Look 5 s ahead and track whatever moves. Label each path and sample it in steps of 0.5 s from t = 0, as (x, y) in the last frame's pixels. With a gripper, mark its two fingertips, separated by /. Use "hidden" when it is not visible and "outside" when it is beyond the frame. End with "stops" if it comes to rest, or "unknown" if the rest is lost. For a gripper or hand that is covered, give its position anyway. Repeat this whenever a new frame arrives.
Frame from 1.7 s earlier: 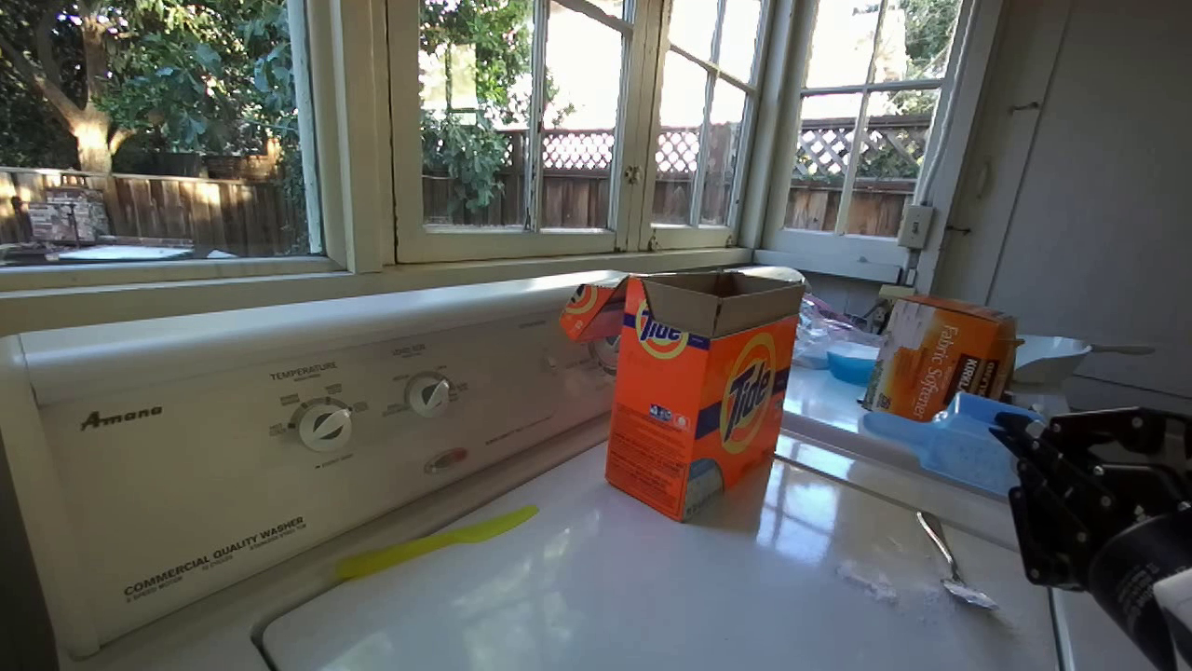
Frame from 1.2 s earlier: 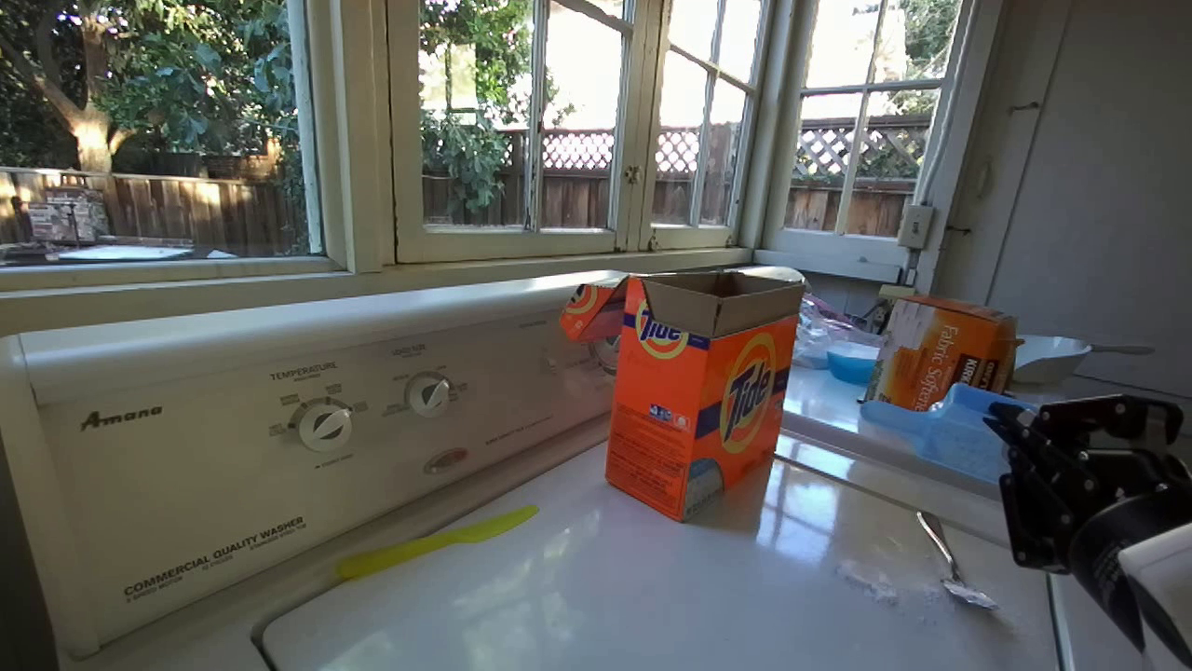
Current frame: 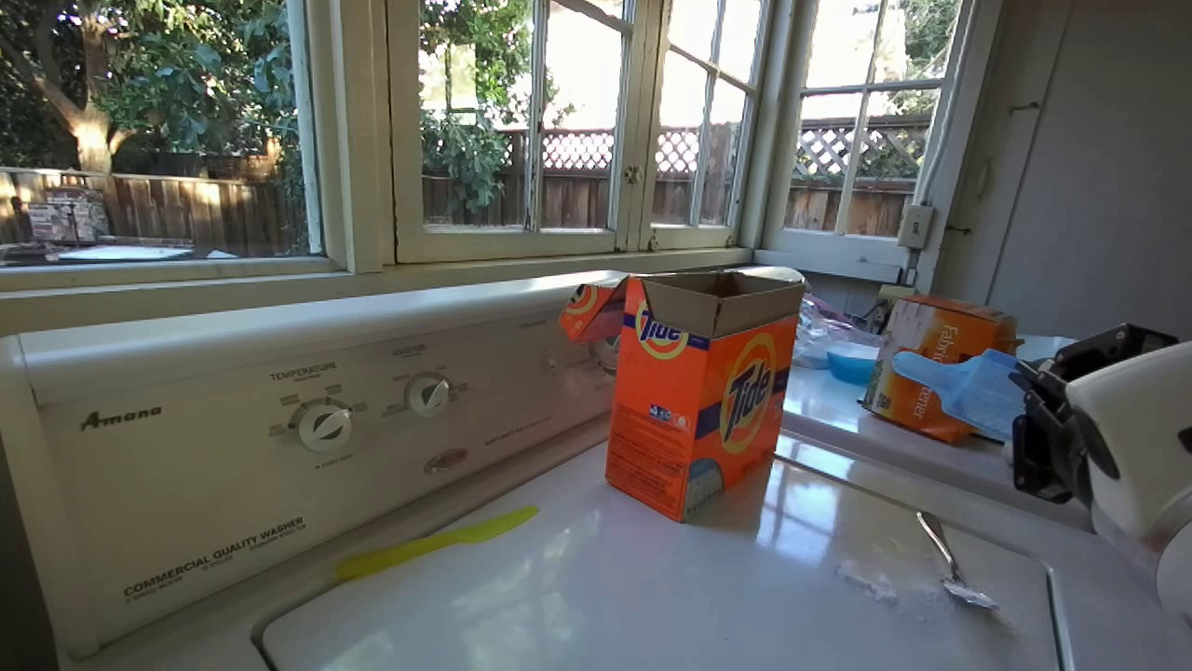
blue plastic scoop: (970, 393) (976, 395) (958, 405) (937, 422) (916, 439) (897, 456) (881, 473) (864, 491) (853, 516) (841, 536) (827, 553)
gripper: (1022, 368)/(1019, 372) (1030, 376)/(1027, 380) (1006, 393)/(1003, 397) (983, 396)/(980, 399) (957, 423)/(954, 426) (935, 438)/(932, 441) (913, 457)/(910, 460) (893, 476)/(890, 480) (880, 500)/(877, 504) (871, 526)/(869, 529) (851, 533)/(848, 536)

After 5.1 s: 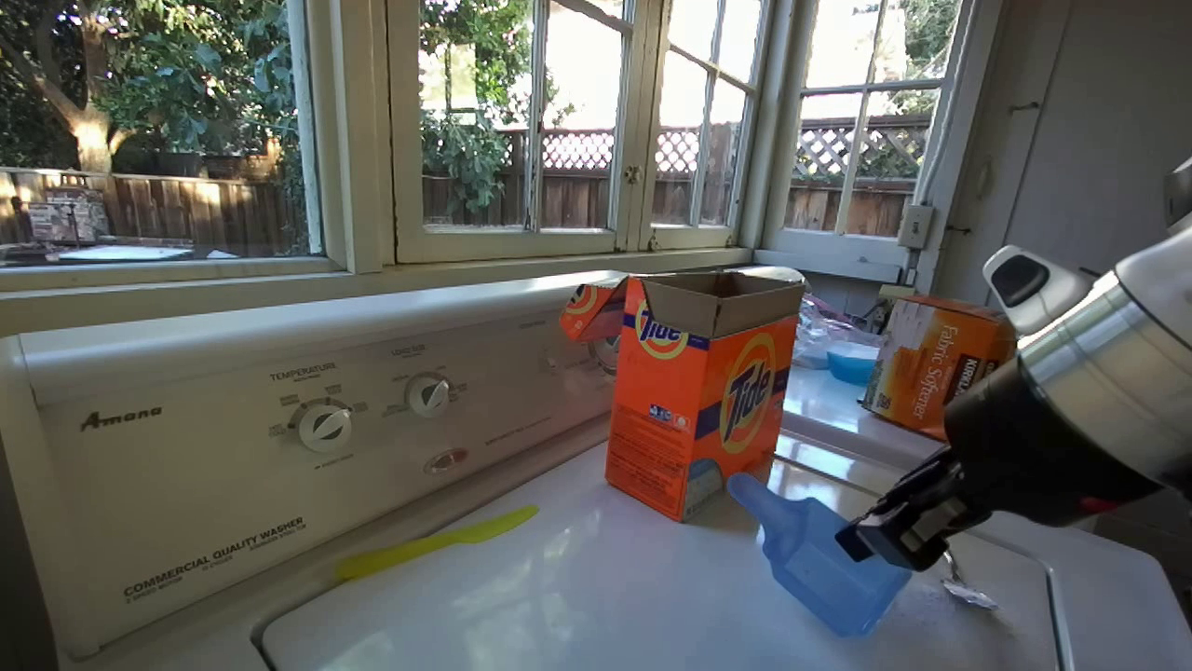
blue plastic scoop: (823, 557) (818, 586) (817, 589) (828, 585) (843, 573) (855, 555) stops
gripper: (848, 540)/(845, 543) (841, 573)/(838, 576) (840, 572)/(825, 589) (850, 538)/(804, 585) (877, 514)/(817, 565) (940, 458)/(864, 499) (1018, 469)/(922, 498) (1051, 488)/(946, 510) (1080, 512)/(962, 523) (1077, 539)/(949, 524) (1080, 593)/(950, 552)

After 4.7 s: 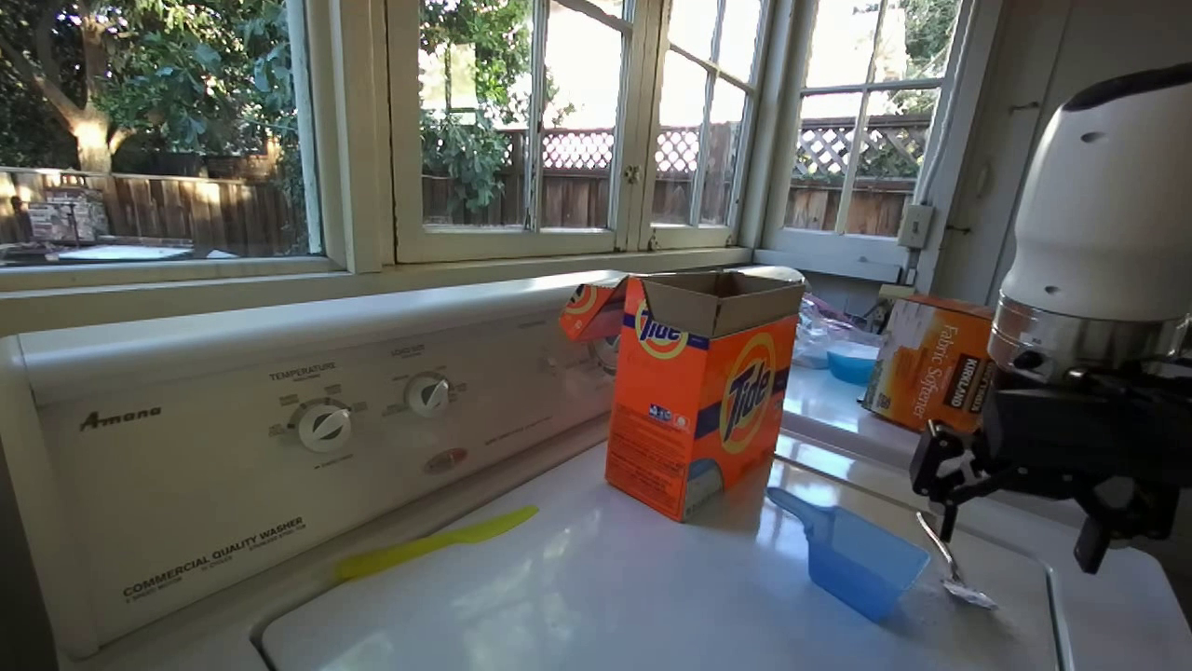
metal spoon: (954, 563) (954, 563) (954, 563) (954, 563) (954, 563) (954, 563) (951, 561) (950, 559) (949, 554) (946, 534) (943, 499)
gripper: (1075, 559)/(946, 534) (1085, 600)/(955, 554) (1072, 588)/(947, 540) (1051, 577)/(930, 529) (1032, 583)/(918, 539) (1002, 588)/(909, 552) (967, 573)/(926, 558) (948, 565)/(939, 562) (947, 563)/(939, 560) (943, 540)/(935, 537) (947, 509)/(939, 506)

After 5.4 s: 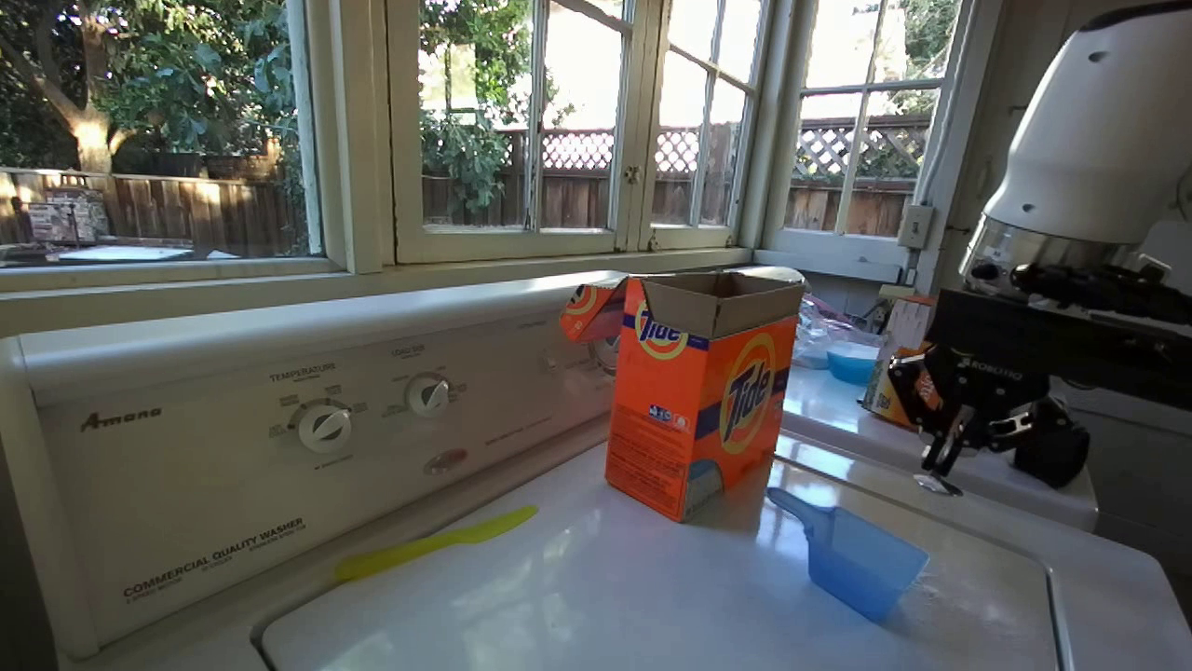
metal spoon: (937, 464) (911, 434) (896, 416) (883, 398) (862, 354) (846, 321) (831, 294) (820, 275) (799, 269) (777, 267) (756, 263)
gripper: (936, 467)/(928, 464) (903, 427)/(896, 424) (897, 420)/(889, 417) (889, 406)/(882, 403) (865, 354)/(858, 351) (845, 318)/(839, 315) (833, 296)/(827, 293) (825, 279)/(819, 276) (806, 271)/(801, 268) (782, 269)/(777, 267) (761, 265)/(756, 262)

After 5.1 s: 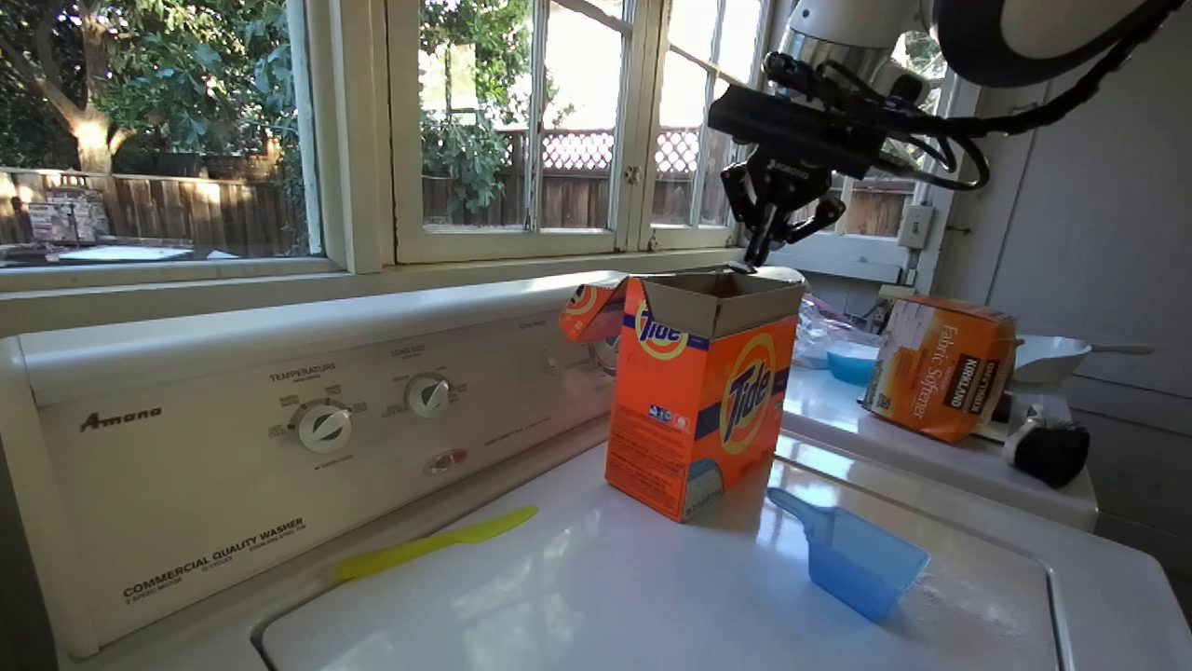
metal spoon: (751, 261) (742, 252) (742, 236) (744, 220) (745, 204) (743, 192) (746, 182) hidden hidden hidden (754, 173)
gripper: (756, 261)/(751, 259) (748, 248)/(743, 246) (750, 229)/(744, 226) (753, 209)/(748, 207) (753, 190)/(748, 188) (754, 176)/(748, 174) (758, 156)/(752, 153) (765, 139)/(760, 136) (772, 124)/(767, 121) (777, 121)/(771, 119) (774, 149)/(769, 146)

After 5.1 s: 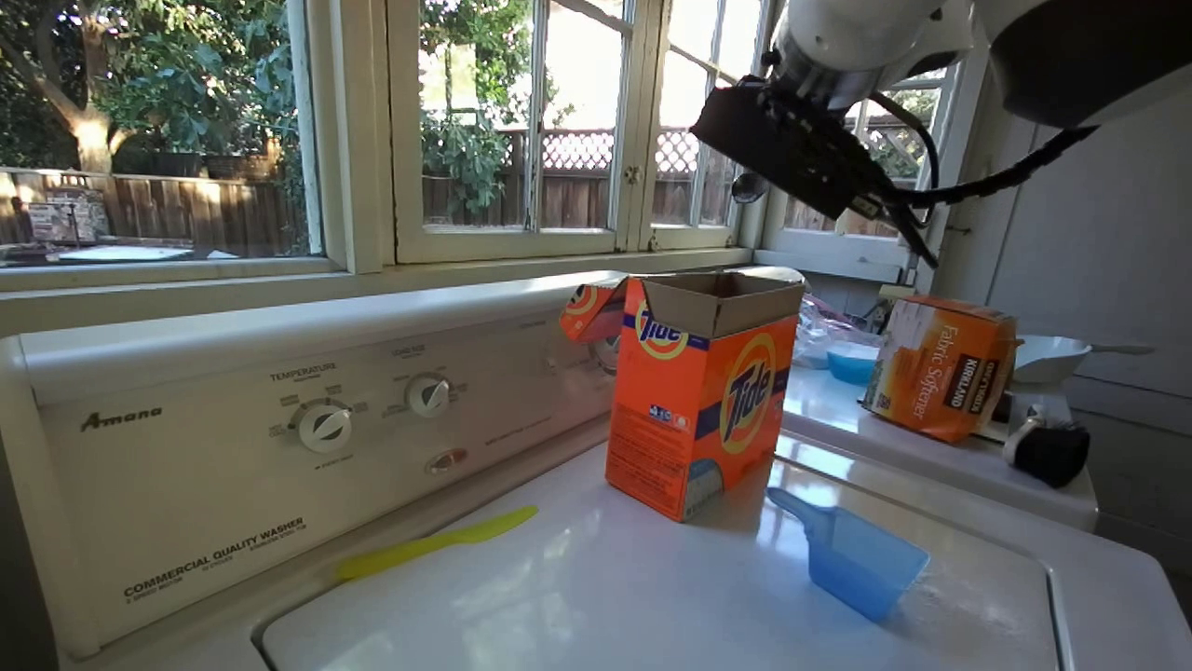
metal spoon: (754, 173) (791, 207) (828, 240) (864, 287) (899, 360) (921, 423) (919, 467) (908, 501) (893, 515) (885, 516) (881, 516)
gripper: (770, 157)/(765, 154) (785, 192)/(780, 189) (822, 228)/(816, 225) (868, 279)/(862, 277) (897, 356)/(891, 354) (926, 422)/(918, 420) (924, 469)/(917, 466) (907, 502)/(900, 499) (891, 519)/(884, 516) (886, 520)/(863, 510) (903, 507)/(830, 474)

